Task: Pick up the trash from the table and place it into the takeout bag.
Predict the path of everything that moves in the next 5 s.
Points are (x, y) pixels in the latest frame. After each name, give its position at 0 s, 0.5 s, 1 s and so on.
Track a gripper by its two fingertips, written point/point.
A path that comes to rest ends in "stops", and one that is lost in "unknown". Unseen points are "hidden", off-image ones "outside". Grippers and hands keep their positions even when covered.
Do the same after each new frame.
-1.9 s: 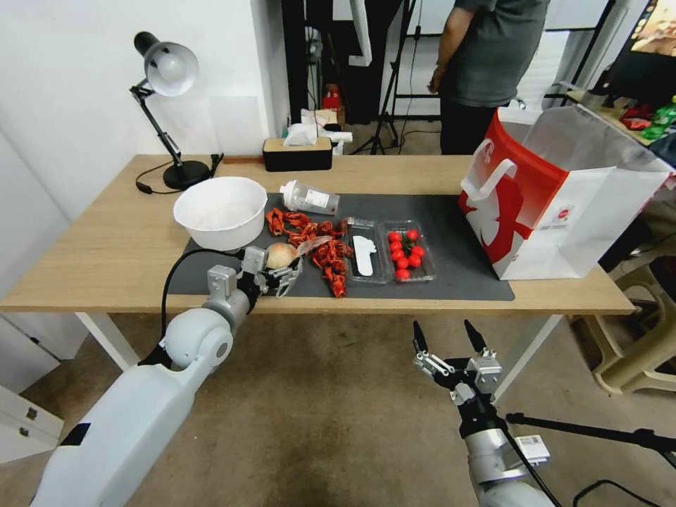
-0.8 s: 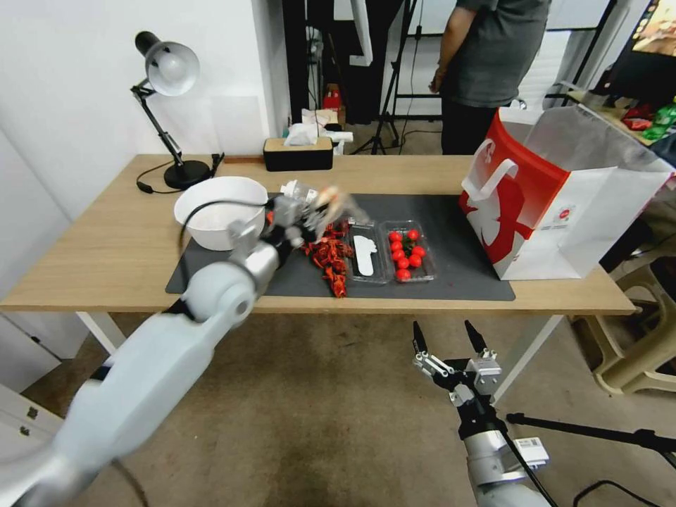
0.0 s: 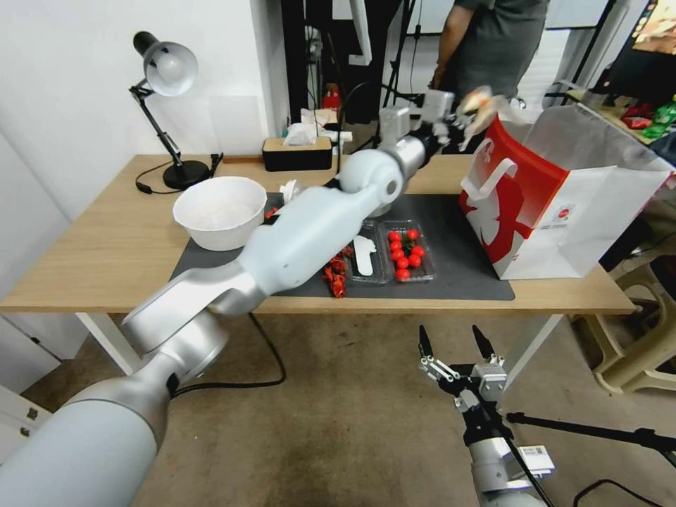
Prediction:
bun in clear plastic wrap: (485, 109) (531, 110) (559, 128) hidden hidden hidden hidden hidden hidden hidden hidden
robot's left gripper: (476, 106)/(478, 107) (530, 109)/(533, 109) (553, 127)/(556, 127) (535, 140)/(542, 145) (523, 129)/(555, 152) (510, 113)/(555, 140) (434, 128)/(475, 150) (343, 176)/(381, 198) (279, 236)/(318, 256) (216, 280)/(262, 294) (196, 304)/(243, 312)

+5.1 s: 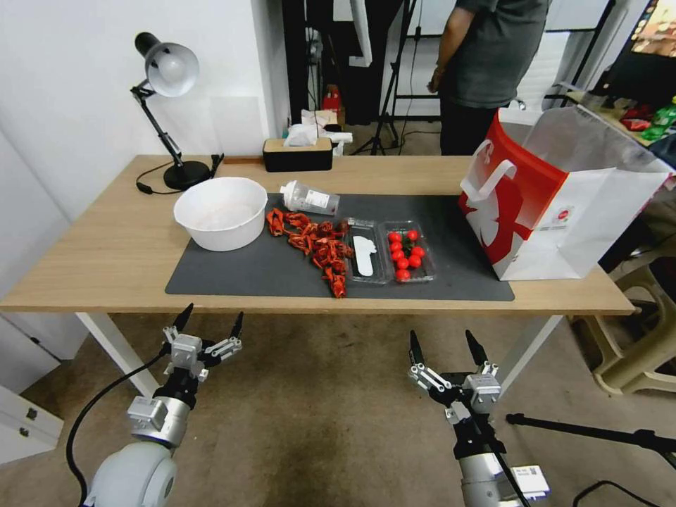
robot's left gripper: (194, 305)/(242, 313) (193, 304)/(240, 312) (220, 227)/(265, 243) (271, 158)/(307, 181) (306, 141)/(330, 171) (312, 152)/(322, 187) (316, 158)/(312, 195) (316, 169)/(311, 205) (314, 176)/(310, 210) (313, 181)/(308, 211) (310, 192)/(308, 205)
robot's right gripper: (467, 330)/(414, 331) (468, 331)/(415, 330) (468, 328)/(415, 328) (478, 326)/(423, 326) (485, 328)/(429, 327) (487, 328)/(431, 326) (491, 329)/(435, 326) (491, 329)/(435, 326) (491, 330)/(435, 327) (489, 333)/(433, 329) (487, 335)/(432, 331)

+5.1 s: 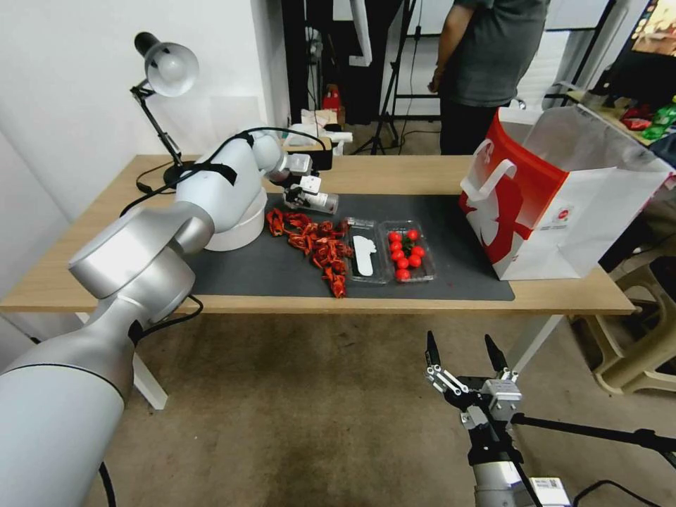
clear plastic bottle: (311, 200) (373, 136) (523, 44) (591, 87) (583, 131) hidden hidden hidden hidden hidden hidden
robot's left gripper: (309, 194)/(307, 204) (371, 136)/(371, 137) (530, 42)/(531, 43) (589, 96)/(590, 97) (578, 133)/(579, 134) (570, 121)/(586, 148) (492, 98)/(525, 138) (356, 146)/(391, 176) (261, 195)/(303, 213) (190, 278)/(239, 285) (180, 308)/(230, 310)

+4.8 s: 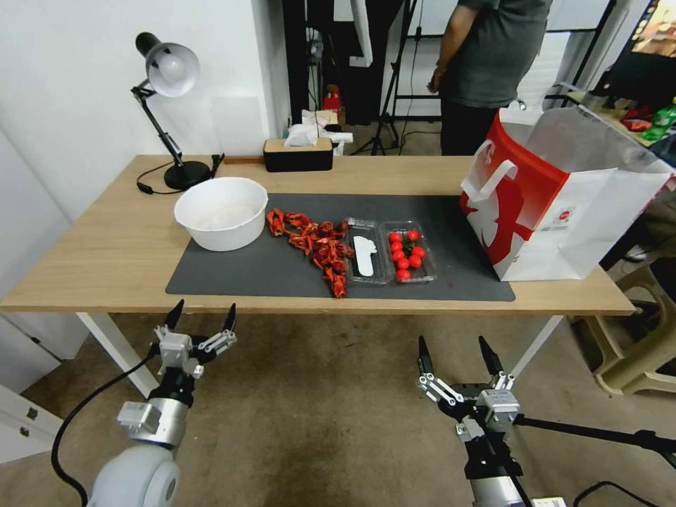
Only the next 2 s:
robot's left gripper: (185, 300)/(234, 304) (180, 311)/(230, 314) (187, 317)/(237, 321) stops
robot's right gripper: (481, 336)/(423, 336) (488, 332)/(431, 334) (493, 328)/(435, 330) stops

